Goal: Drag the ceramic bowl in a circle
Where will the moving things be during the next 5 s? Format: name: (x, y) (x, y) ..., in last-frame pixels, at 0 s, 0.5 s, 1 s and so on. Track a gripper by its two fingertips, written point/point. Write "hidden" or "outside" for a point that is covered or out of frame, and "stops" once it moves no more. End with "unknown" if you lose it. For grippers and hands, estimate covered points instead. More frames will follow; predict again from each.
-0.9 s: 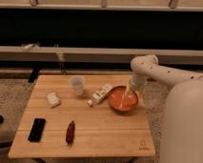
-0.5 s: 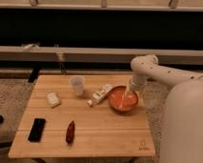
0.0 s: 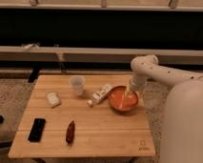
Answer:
orange ceramic bowl: (123, 99) (123, 99) (123, 99) (123, 99) (123, 99) (123, 99) (123, 100) (123, 104) (122, 110) (119, 120) (109, 124)
robot's right gripper: (124, 96)/(140, 96) (124, 96)/(140, 96) (124, 96)/(140, 96) (124, 96)/(140, 96) (126, 98)/(141, 97) (127, 100)/(142, 100) (130, 102)/(138, 102) (133, 102)/(134, 102) (136, 109)/(138, 109) (134, 118)/(136, 118) (124, 119)/(125, 119)

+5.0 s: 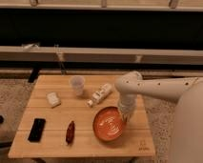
orange ceramic bowl: (109, 124) (99, 120) (106, 113) (115, 107) (123, 109) (126, 117) (120, 121) (111, 125) (105, 122) (108, 115) (110, 112)
robot's right gripper: (124, 119)/(125, 119) (113, 115)/(114, 115) (115, 108)/(116, 108) (127, 105)/(129, 105) (137, 108)/(139, 108) (141, 116)/(143, 116) (139, 122)/(140, 122) (127, 120)/(128, 119) (118, 115)/(120, 114) (120, 110)/(122, 109) (125, 105)/(126, 105)

